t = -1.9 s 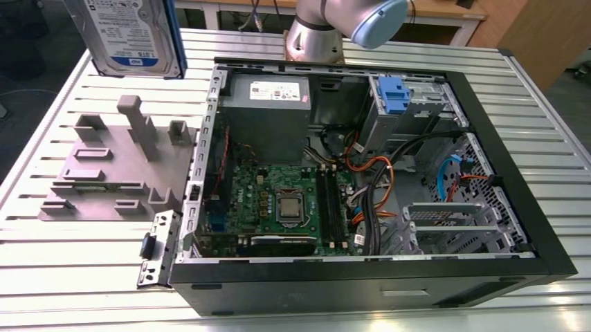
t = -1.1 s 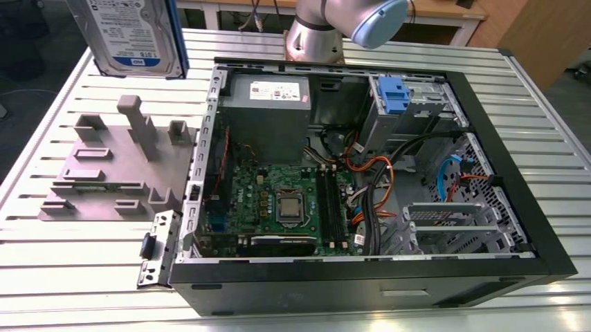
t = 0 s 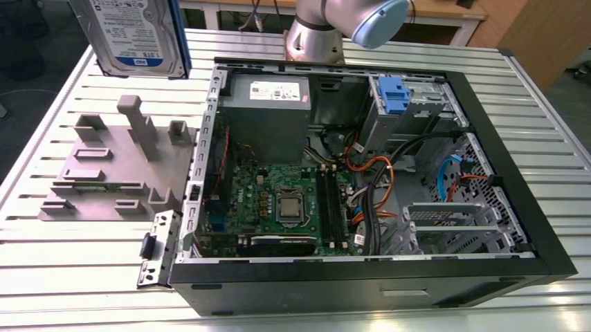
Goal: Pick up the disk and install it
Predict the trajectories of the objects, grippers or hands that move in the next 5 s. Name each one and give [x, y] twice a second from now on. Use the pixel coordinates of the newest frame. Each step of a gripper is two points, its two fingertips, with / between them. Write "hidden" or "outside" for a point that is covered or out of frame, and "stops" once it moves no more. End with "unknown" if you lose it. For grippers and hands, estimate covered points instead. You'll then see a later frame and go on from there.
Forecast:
hard disk in blue caddy: [130, 26] [132, 26] [133, 26] [134, 26] [135, 26] [137, 26] [138, 26] [139, 26] stops

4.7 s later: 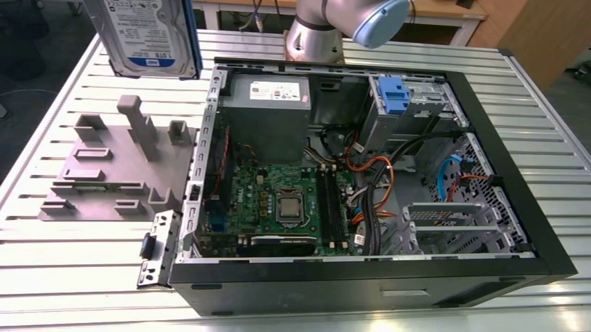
hard disk in blue caddy: [143, 27] [145, 27] [146, 27] [147, 27] [149, 27] [150, 27] [152, 27] [154, 27] stops

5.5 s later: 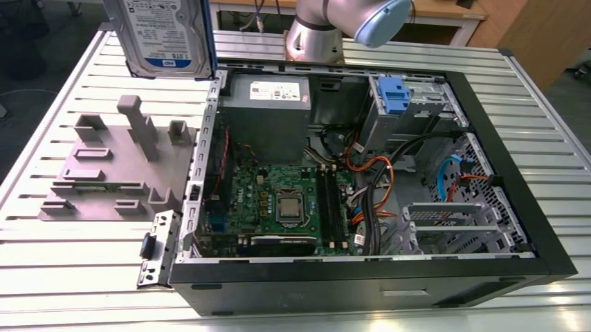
hard disk in blue caddy: [160, 27] [162, 27] [164, 27] [166, 27] [168, 27] [170, 28] stops

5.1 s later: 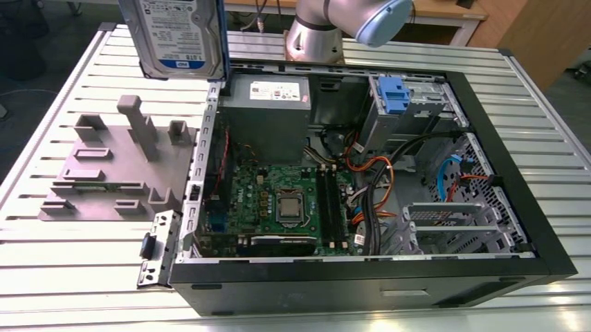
hard disk in blue caddy: [174, 28] [176, 28] [180, 29] [185, 29] [191, 30] [197, 30] [203, 30] [210, 30] [216, 30] [222, 31] [228, 31]

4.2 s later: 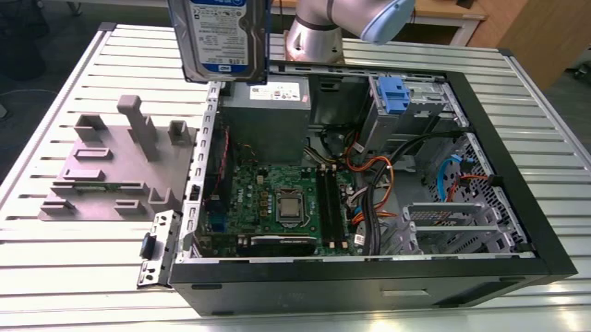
hard disk in blue caddy: [219, 30] [224, 31] [230, 31] [236, 31] [241, 31] [245, 32] [247, 32] [248, 32] [251, 32] [255, 32] [258, 32]

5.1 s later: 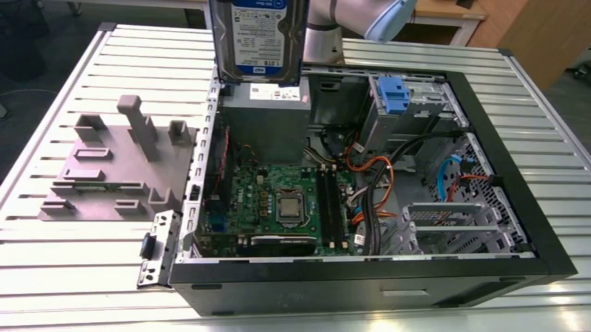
hard disk in blue caddy: [259, 32] [261, 32] [263, 32] [266, 32] [268, 33] [269, 34] [270, 35] [271, 37] [273, 38] stops
gripper: outside outside outside outside/[236, 0] outside/[239, 0] outside/[241, 1] outside/[243, 3] stops

